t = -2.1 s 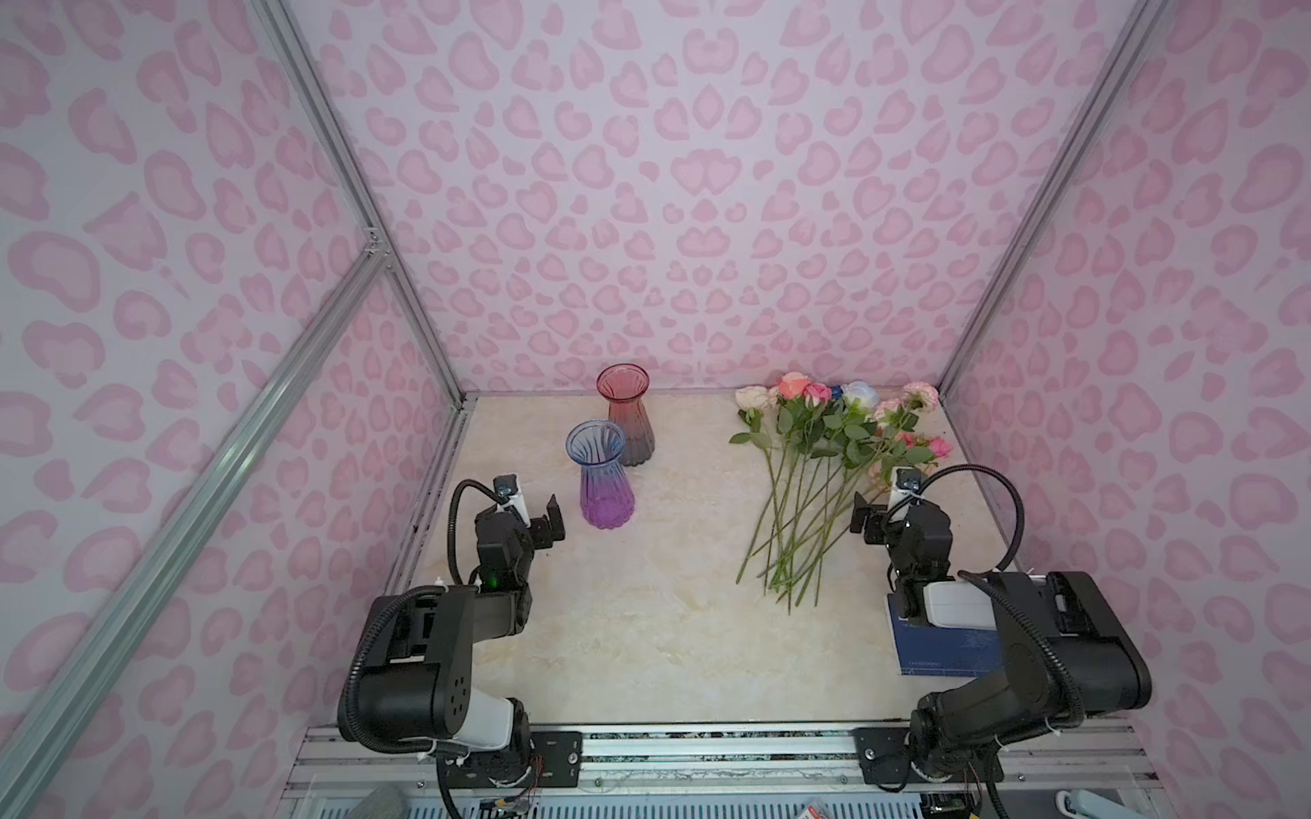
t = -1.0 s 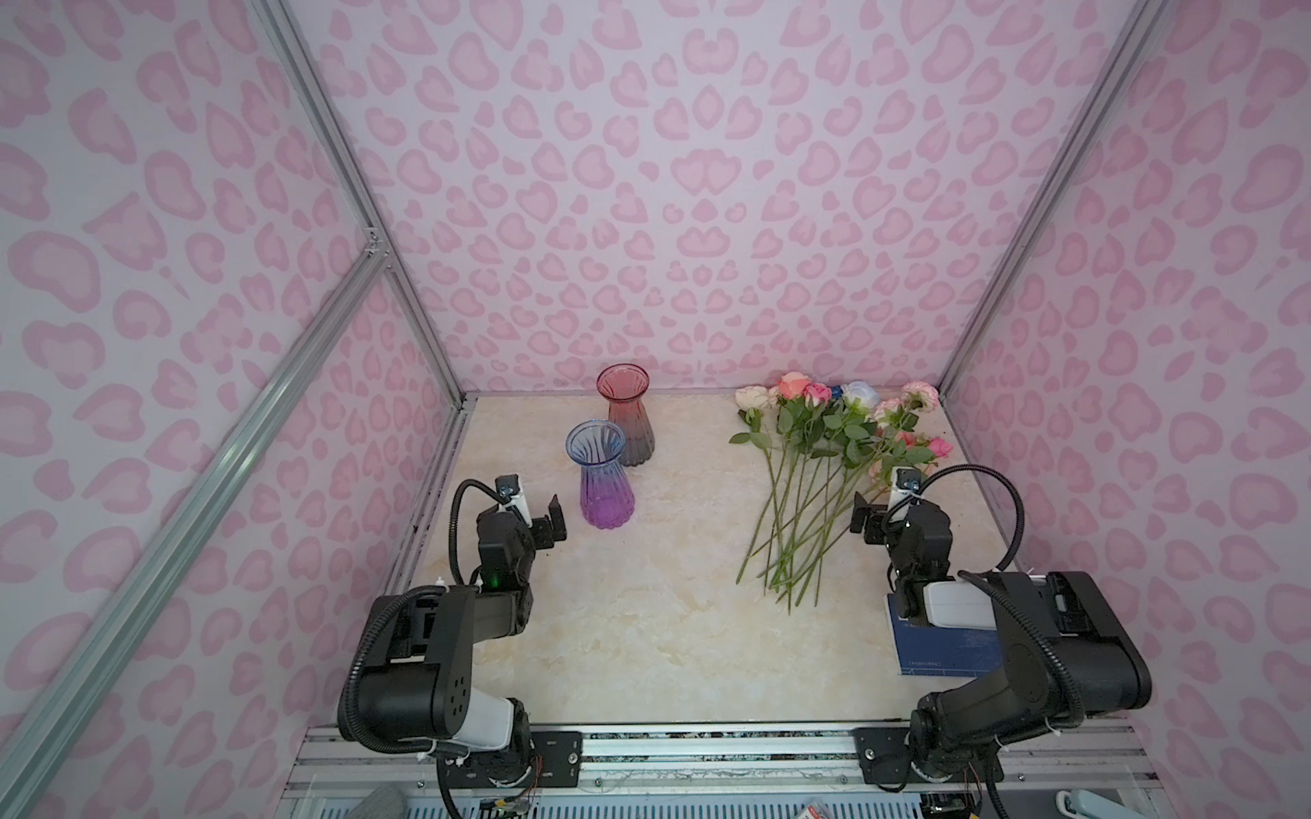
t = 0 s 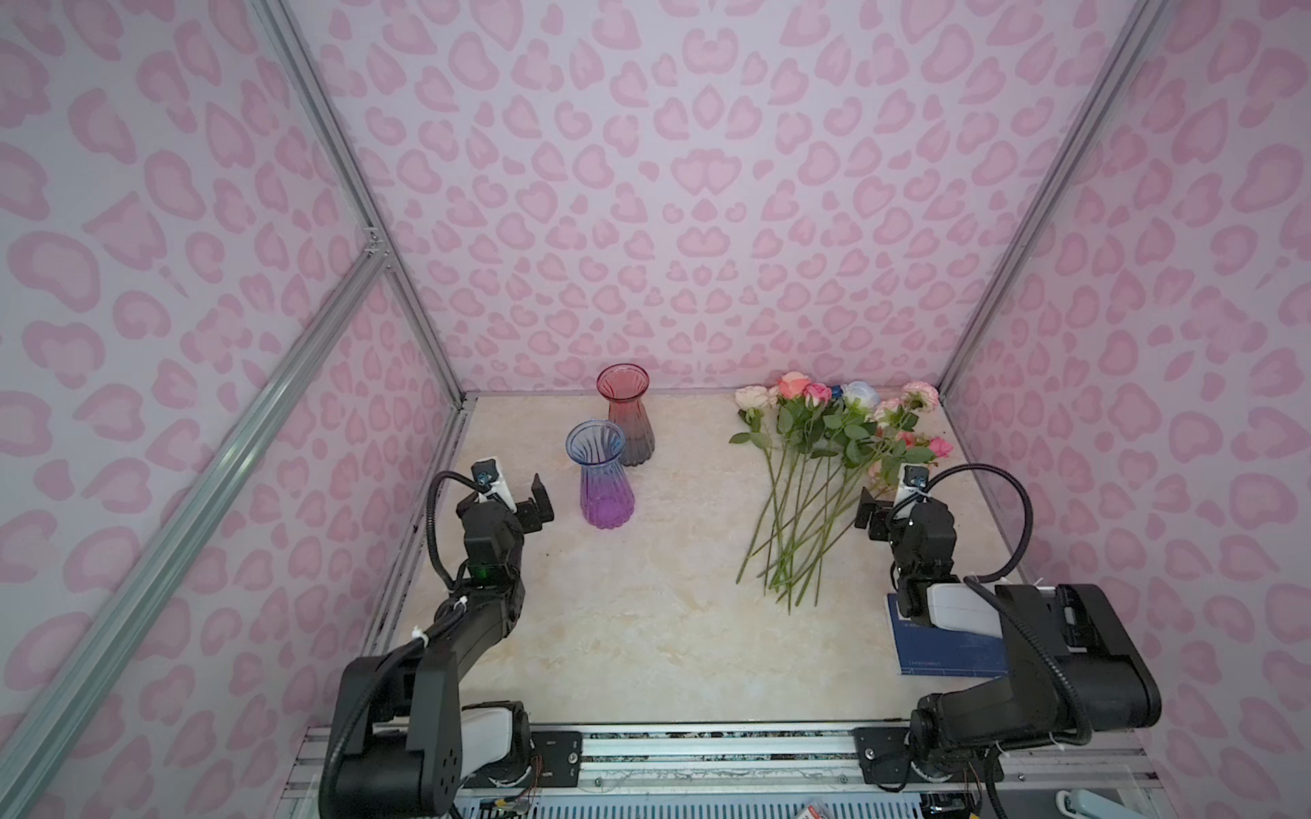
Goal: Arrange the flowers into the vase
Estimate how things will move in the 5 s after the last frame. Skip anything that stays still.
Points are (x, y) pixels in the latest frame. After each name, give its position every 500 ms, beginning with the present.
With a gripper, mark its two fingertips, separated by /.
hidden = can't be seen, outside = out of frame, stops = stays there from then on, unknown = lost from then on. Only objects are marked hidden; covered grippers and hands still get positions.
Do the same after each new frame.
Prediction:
blue and purple glass vase: (600, 475) (600, 475) (600, 475) (600, 475) (600, 475) (601, 475) (602, 475) (604, 480) (607, 489) (645, 504) (688, 517)
robot's left gripper: (486, 488)/(539, 478) (403, 460)/(449, 416) (475, 443)/(510, 416) (537, 403)/(567, 388) (562, 430)/(586, 424) (571, 448)/(593, 442) (576, 459)/(594, 455) (586, 466)/(595, 463) (589, 476)/(595, 475) (623, 489)/(629, 488) (676, 502)/(681, 502)
robot's right gripper: (865, 490)/(917, 494) (899, 413)/(949, 436) (856, 435)/(879, 446) (841, 441)/(871, 452) (847, 452)/(879, 463) (850, 450)/(878, 460) (855, 449)/(880, 459) stops

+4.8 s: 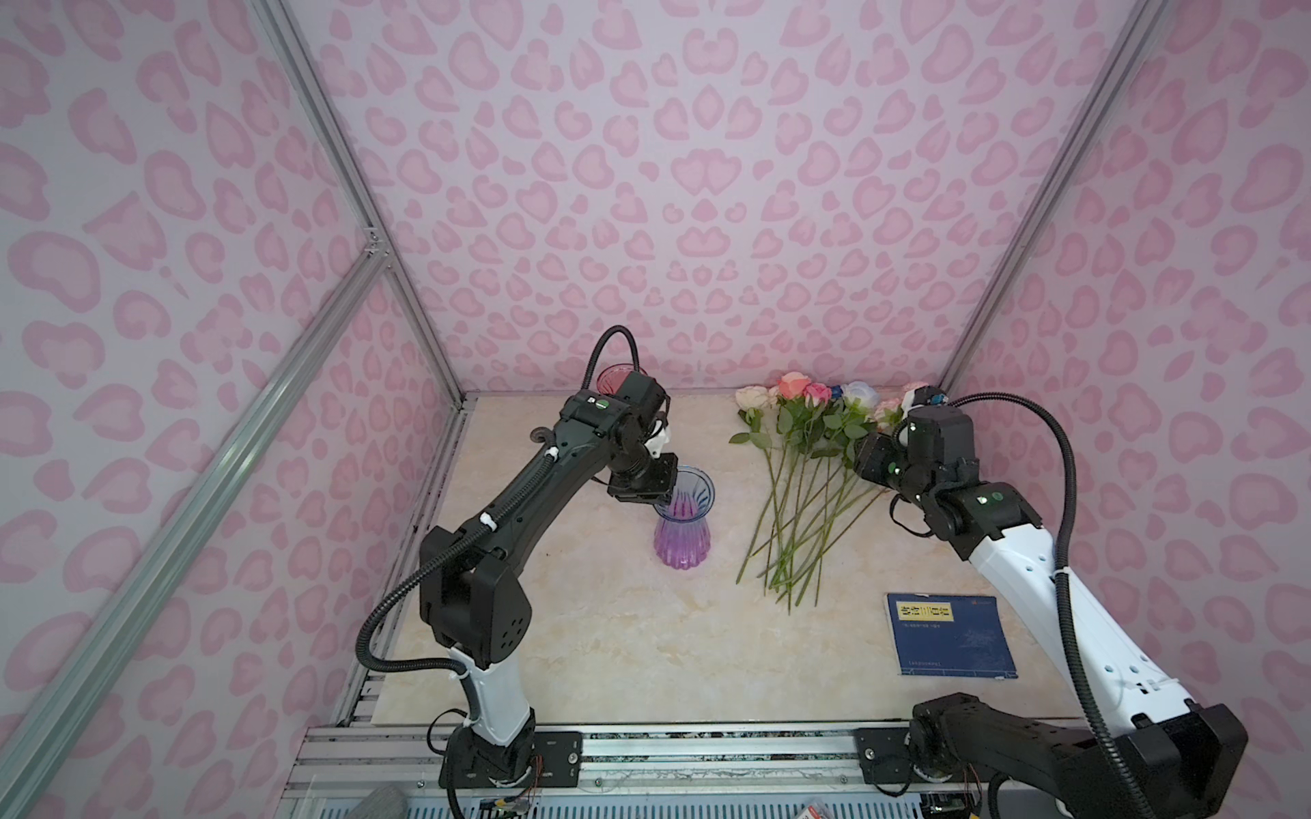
white rose: (836, 479) (836, 479) (836, 479) (833, 477) (830, 475) (826, 472) (823, 470) (825, 463) (830, 437) (815, 393) (767, 341)
robot's left gripper: (664, 501)/(670, 501) (674, 496)/(687, 496) (657, 452)/(697, 452) (584, 472)/(630, 471) (565, 530)/(604, 512) (575, 519)/(612, 502) (585, 514)/(620, 497) (585, 515)/(621, 498) (584, 507)/(619, 491) (573, 508)/(610, 492) (584, 530)/(619, 507)
robot's right gripper: (857, 442)/(882, 451) (860, 446)/(889, 455) (853, 449)/(891, 458) (869, 461)/(878, 465) (837, 475)/(848, 482) (830, 470)/(838, 476) (826, 463)/(838, 472) (829, 462)/(829, 462) (837, 431)/(837, 431) (809, 389)/(809, 389) (747, 328)/(747, 328)

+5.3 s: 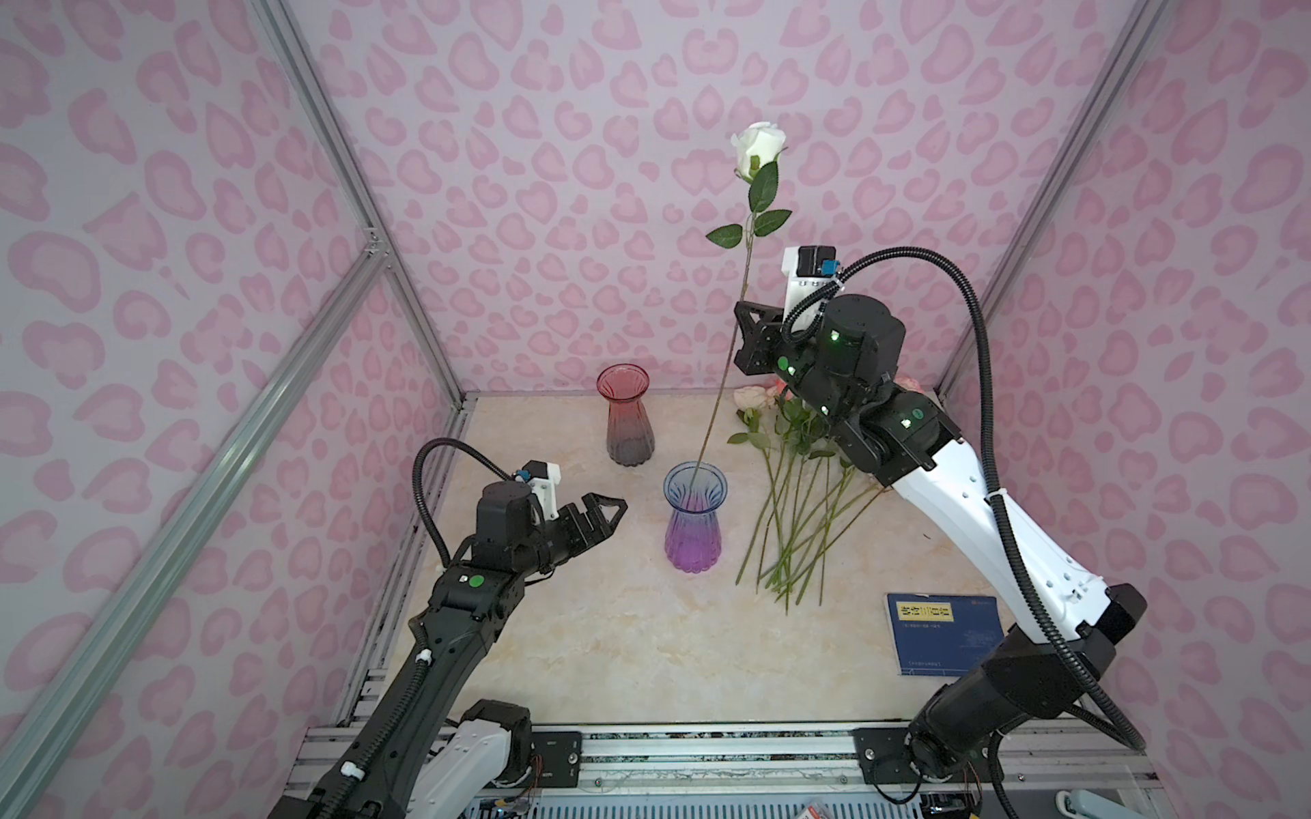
white rose: (735, 307) (711, 372) (703, 414) stops
light pink rose spray with bud: (856, 465) (856, 465) (856, 465) (856, 465) (856, 465) (856, 465) (851, 466) (851, 458) (863, 427) (833, 373) (806, 300)
hot pink rose: (864, 504) (864, 504) (864, 504) (864, 504) (864, 504) (864, 504) (867, 505) (877, 516) (889, 533) stops
robot's left gripper: (592, 526)/(625, 505) (598, 522)/(631, 502) (603, 518)/(636, 497) (606, 513)/(638, 491) (616, 548)/(649, 529) (626, 569)/(661, 552) (633, 570)/(668, 554) (635, 562)/(671, 548) (627, 559)/(664, 545) (612, 553)/(648, 539) (577, 550)/(610, 535)
robot's right gripper: (738, 306)/(738, 306) (713, 381)/(713, 381) (697, 424)/(704, 423) (723, 439)/(736, 437) (854, 473)/(860, 475) (858, 480)/(863, 484) (848, 468)/(853, 472) (858, 460)/(858, 460) (863, 426)/(864, 426) (821, 394)/(821, 394) (795, 355)/(796, 355)

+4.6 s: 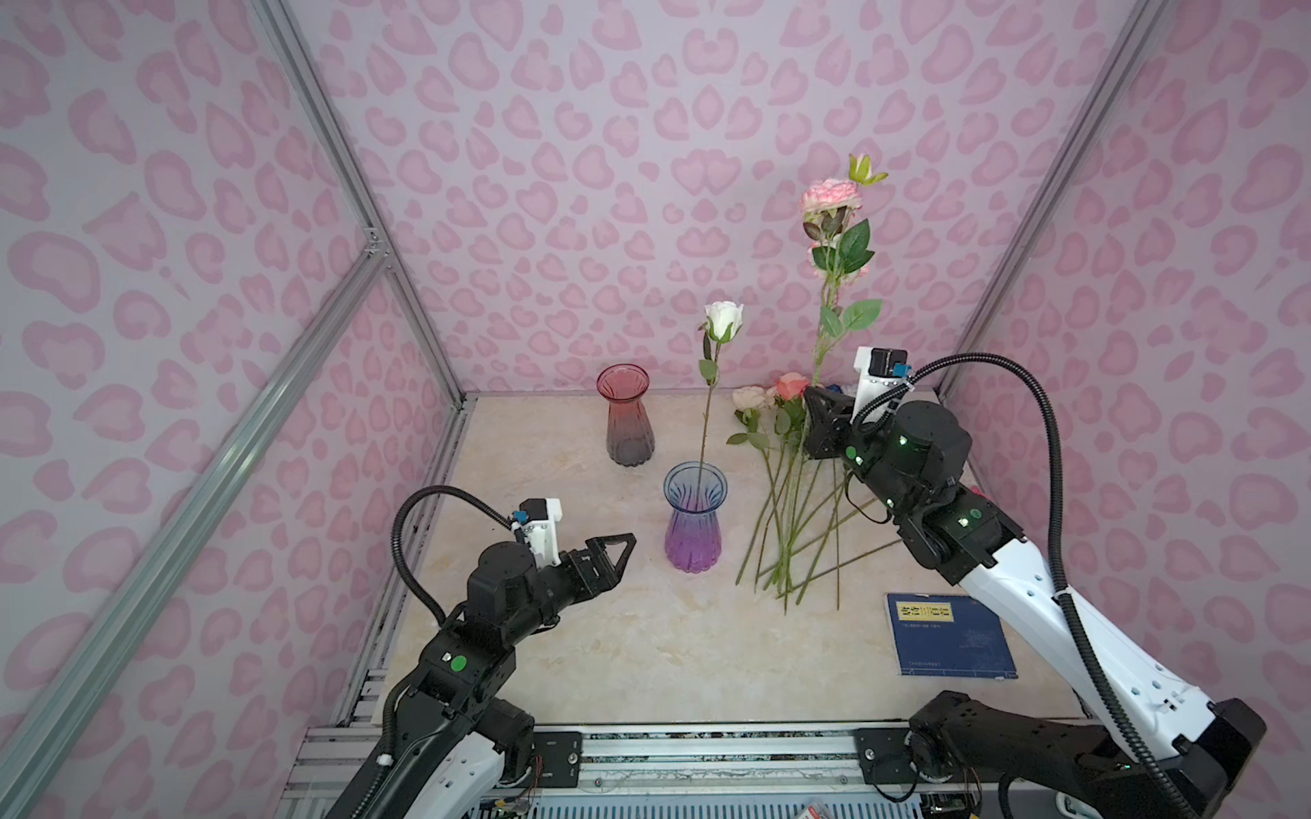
light pink rose spray with bud: (817, 356) (801, 281) (778, 238) (741, 352) (736, 379) stops
robot's left gripper: (599, 552)/(634, 539) (575, 550)/(608, 534) (577, 552)/(612, 534) (581, 558)/(615, 540) (587, 559)/(619, 540) (586, 559)/(618, 541) (590, 563)/(622, 544) (622, 579)/(653, 561) stops
robot's right gripper: (808, 389)/(809, 389) (783, 333)/(784, 333) (750, 308)/(750, 308) (722, 406)/(724, 406) (718, 425)/(726, 425) (720, 434)/(728, 434) (750, 439)/(760, 439) (899, 507)/(912, 519) (864, 540)/(873, 554) (859, 535)/(862, 541) (868, 532)/(868, 532)

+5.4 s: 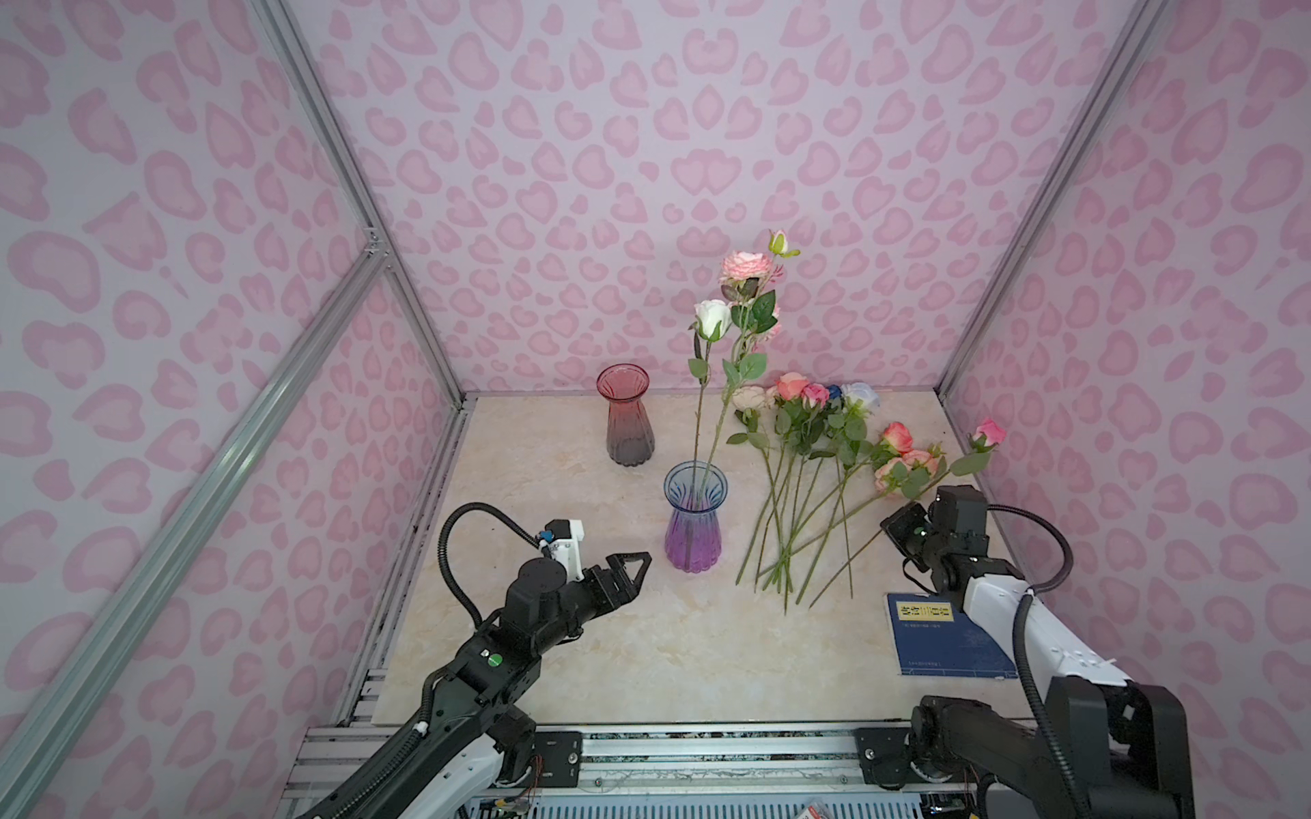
hot pink rose: (909, 506) (933, 449) (913, 386) (836, 325) (755, 328) (708, 379) (699, 400) (690, 421) stops
robot's left gripper: (616, 572)/(649, 557) (614, 568)/(648, 553) (608, 561)/(643, 547) (569, 546)/(607, 532) (530, 551)/(567, 533) (540, 561)/(576, 541) (554, 564)/(590, 542) (600, 579)/(634, 556) (640, 581)/(677, 562) stops
robot's right gripper: (890, 519)/(891, 520) (913, 484)/(913, 484) (881, 441)/(881, 441) (806, 383)/(806, 383) (720, 371)/(720, 371) (704, 432)/(713, 429) (734, 435)/(750, 432) (851, 463)/(871, 469) (833, 483)/(843, 487) (825, 496)/(828, 497) (824, 492)/(824, 492)

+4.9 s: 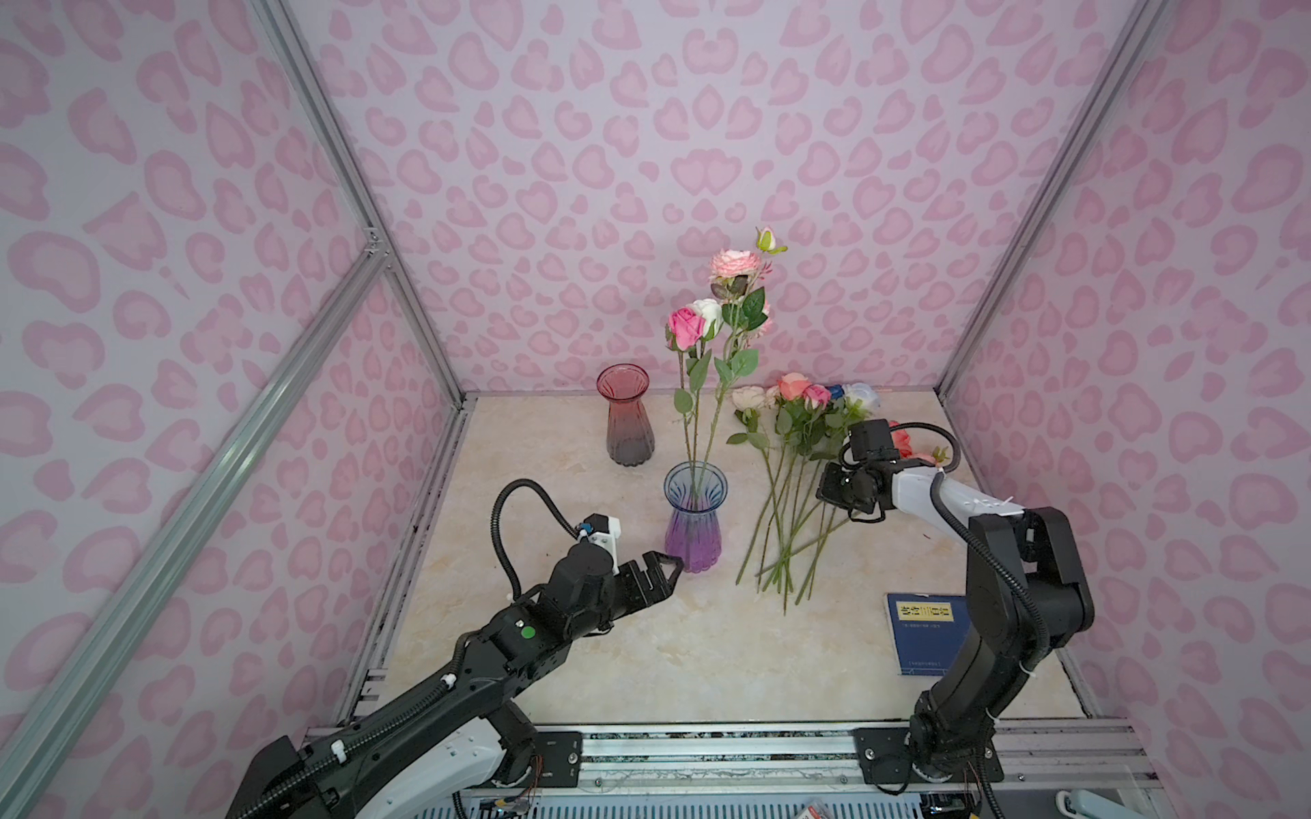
robot's left gripper: (644, 580)/(682, 563) (639, 571)/(678, 557) (629, 565)/(669, 553) (622, 568)/(663, 556) (620, 568)/(662, 555) (619, 566)/(660, 554) (617, 568)/(658, 557) stops
robot's right gripper: (824, 493)/(824, 493) (832, 459)/(833, 459) (841, 459)/(848, 463) (826, 476)/(832, 479) (832, 467)/(832, 467) (855, 426)/(855, 427) (825, 449)/(833, 453) (790, 468)/(799, 472) (806, 460)/(815, 463) (799, 471)/(803, 472) (810, 460)/(810, 460)

